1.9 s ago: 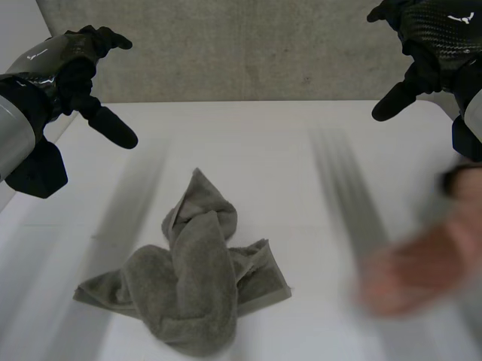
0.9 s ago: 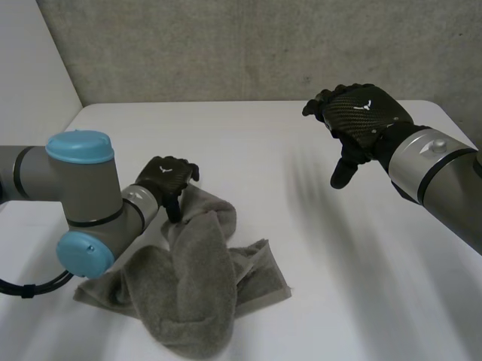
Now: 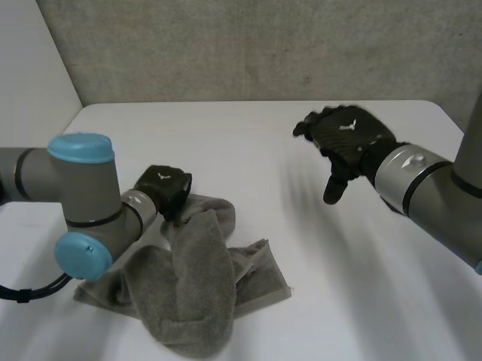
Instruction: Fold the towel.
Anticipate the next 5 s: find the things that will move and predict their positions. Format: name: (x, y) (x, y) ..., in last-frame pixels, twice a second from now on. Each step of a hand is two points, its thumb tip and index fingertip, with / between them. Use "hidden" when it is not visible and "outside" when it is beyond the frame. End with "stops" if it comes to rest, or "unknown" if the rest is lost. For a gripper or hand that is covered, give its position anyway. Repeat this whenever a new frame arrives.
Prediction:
gray towel: (190, 275) (190, 274) (220, 269) (237, 267) (261, 214) (271, 201) (268, 208) (266, 198) (258, 198) (249, 217) (259, 68)
left robot hand: (171, 218)/(186, 197) (153, 223)/(179, 183) (174, 229)/(205, 186) (194, 220)/(220, 191) (191, 185)/(210, 155) (178, 186)/(194, 150) (171, 187)/(186, 154) (167, 170)/(180, 139) (149, 169)/(160, 140) (110, 187)/(121, 162) outside
right robot hand: (328, 201)/(294, 135) (240, 272)/(222, 234) (256, 262)/(239, 232) (278, 237)/(259, 208) (287, 157)/(261, 121) (316, 170)/(288, 115) (305, 246)/(278, 185) (275, 277)/(249, 229) (317, 203)/(301, 181) (394, 159)/(380, 141) outside

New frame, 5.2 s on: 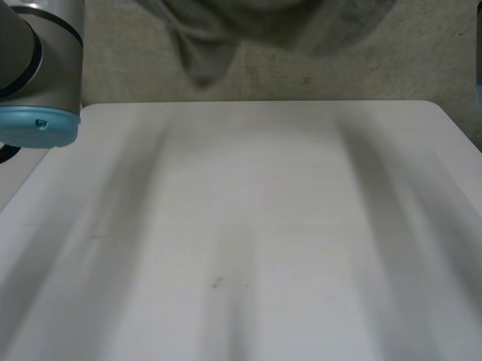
gray towel: (262, 15) (265, 139) (274, 196) (277, 218) (273, 220) (272, 221) (265, 227) (258, 232) (253, 195) (254, 128) (256, 177)
left robot hand: outside (142, 155)/(151, 131) (144, 190)/(154, 164) (147, 205)/(156, 182) (142, 216)/(150, 194) (139, 219)/(148, 195) (129, 218)/(140, 194) (120, 217)/(131, 192) (108, 162)/(119, 140) (119, 111)/(127, 95) (133, 223)/(141, 202)
right robot hand: outside (387, 117)/(378, 96) (387, 136)/(379, 118) (378, 155)/(367, 132) (366, 249)/(340, 194) (355, 272)/(337, 240) (372, 249)/(354, 223) (390, 227)/(371, 206) (404, 208)/(385, 193) (376, 197)/(362, 178) (386, 221)/(370, 201)

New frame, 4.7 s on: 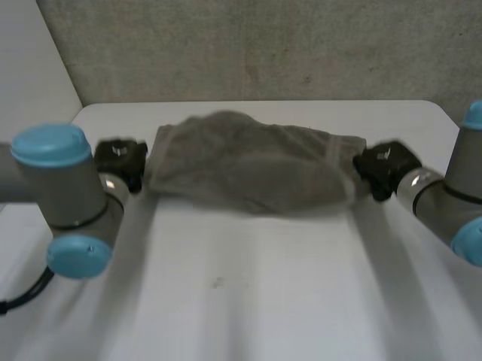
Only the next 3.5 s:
gray towel: (254, 165) (258, 187) (260, 190) (262, 194) (261, 193) (267, 199) (271, 203) (269, 204)
left robot hand: (136, 189)/(144, 169) (130, 250)/(139, 229) (125, 248)/(135, 226) (117, 243)/(128, 221) (114, 242)/(126, 221) (114, 244)/(126, 223) (113, 243)/(125, 222) (108, 241)/(118, 219)
right robot hand: (376, 197)/(362, 178) (393, 240)/(376, 220) (409, 245)/(387, 211) (417, 252)/(390, 208) (411, 243)/(388, 202) (419, 228)/(400, 171) (417, 254)/(385, 194) (409, 267)/(384, 228)

